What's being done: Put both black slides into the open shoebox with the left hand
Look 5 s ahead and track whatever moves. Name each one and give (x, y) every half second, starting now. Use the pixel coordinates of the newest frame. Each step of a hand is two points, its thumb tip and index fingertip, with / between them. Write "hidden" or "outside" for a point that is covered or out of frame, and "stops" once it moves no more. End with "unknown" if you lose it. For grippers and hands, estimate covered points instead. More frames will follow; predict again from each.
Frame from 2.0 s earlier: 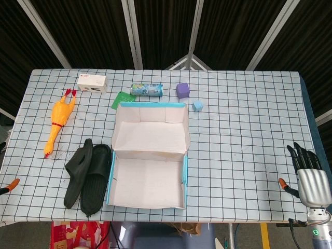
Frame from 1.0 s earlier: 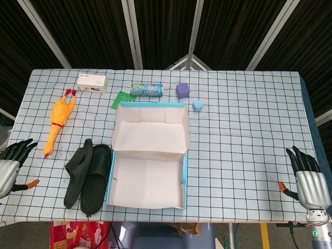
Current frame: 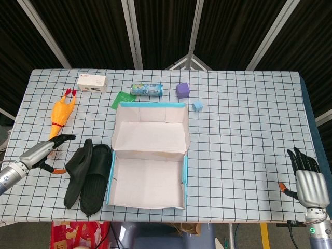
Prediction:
black slide sandal: (78, 172) (79, 173) (80, 174) (79, 174) (79, 175) (78, 171) (70, 166) (61, 157) (80, 146) (109, 145) (140, 155)
left robot hand: (67, 171)/(76, 137) (75, 175)/(87, 143) (79, 177)/(87, 145) (78, 176)/(88, 145) (78, 176)/(89, 146) (77, 173)/(86, 146) (69, 169)/(76, 144) (60, 162)/(66, 135) (77, 155)/(82, 121) (104, 160)/(114, 128) (132, 172)/(151, 154)

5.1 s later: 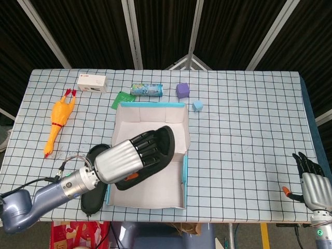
black slide sandal: (146, 158) (160, 175) (156, 178) (153, 175) (152, 178) (150, 180) (149, 182) (149, 183) stops
left robot hand: (138, 174)/(159, 160) (152, 190)/(176, 178) (151, 193)/(174, 179) (149, 189)/(172, 176) (147, 191)/(170, 178) (147, 191)/(169, 178) (147, 194)/(171, 181) (147, 194)/(171, 181) (148, 195)/(173, 181) (144, 192)/(176, 174) (126, 179)/(156, 153)

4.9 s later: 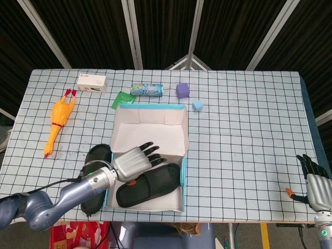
black slide sandal: (96, 179) (96, 179) (96, 179) (96, 179) (96, 179) (96, 179) (96, 179) (96, 181) (93, 177) (81, 168) (73, 134)
left robot hand: (135, 182)/(167, 159) (103, 175)/(126, 144) (88, 181)/(107, 150) (90, 179)/(108, 149) (87, 177)/(104, 147) (87, 175)/(104, 147) (90, 176)/(107, 148) (91, 176)/(107, 148) (88, 174)/(103, 147) (76, 167)/(89, 137) (65, 143)/(85, 114)

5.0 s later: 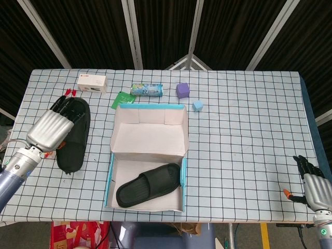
black slide sandal: (149, 185) (149, 185) (149, 185) (149, 185) (149, 185) (149, 185) (149, 186) (148, 188) (146, 190) stops
black slide sandal: (73, 134) (114, 125) (143, 148) (153, 172) (155, 171) (155, 168) (150, 177) (151, 181) (149, 185) (148, 187) (147, 187)
left robot hand: (65, 143)/(85, 114) (103, 144)/(127, 122) (135, 162)/(157, 146) (148, 176)/(170, 162) (152, 175)/(176, 160) (153, 172)/(176, 159) (149, 178)/(172, 167) (150, 183)/(174, 173) (149, 187)/(174, 175) (149, 190)/(175, 179) (149, 191)/(175, 181)

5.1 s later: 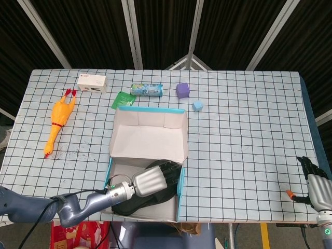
black slide sandal: (145, 192) (143, 193) (142, 194) (142, 197) (142, 197) (141, 198) (141, 198) (141, 198) (141, 198) (141, 198) (141, 195)
black slide sandal: (147, 187) (145, 188) (143, 189) (142, 192) (142, 193) (141, 195) (140, 195) (140, 195) (140, 195) (140, 195) (140, 192)
open blue shoebox: (146, 163) (144, 164) (141, 165) (140, 168) (139, 169) (138, 170) (137, 169) (137, 169) (137, 169) (137, 168) (137, 165)
left robot hand: (149, 191)/(175, 182) (147, 192)/(173, 182) (146, 193)/(171, 178) (148, 196)/(171, 178) (148, 196)/(170, 177) (149, 196)/(170, 177) (150, 196)/(170, 177) (151, 195)/(170, 176) stops

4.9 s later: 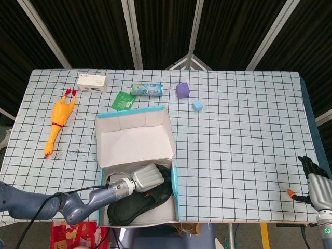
black slide sandal: (141, 198) (142, 185) stops
black slide sandal: (140, 195) (141, 181) (143, 178) (143, 179) (143, 180) (142, 183) (141, 183) (140, 182) stops
open blue shoebox: (137, 168) (139, 155) (140, 152) (140, 152) (139, 153) (137, 156) (135, 156) (133, 155) stops
left robot hand: (150, 195)/(170, 176) (151, 181)/(171, 166) (153, 178)/(173, 163) (153, 179)/(172, 163) (154, 180)/(172, 163) (154, 179)/(171, 162) (151, 179)/(169, 161) (149, 176)/(165, 158) (147, 175)/(164, 155) (147, 173)/(164, 153) (143, 174)/(164, 154)

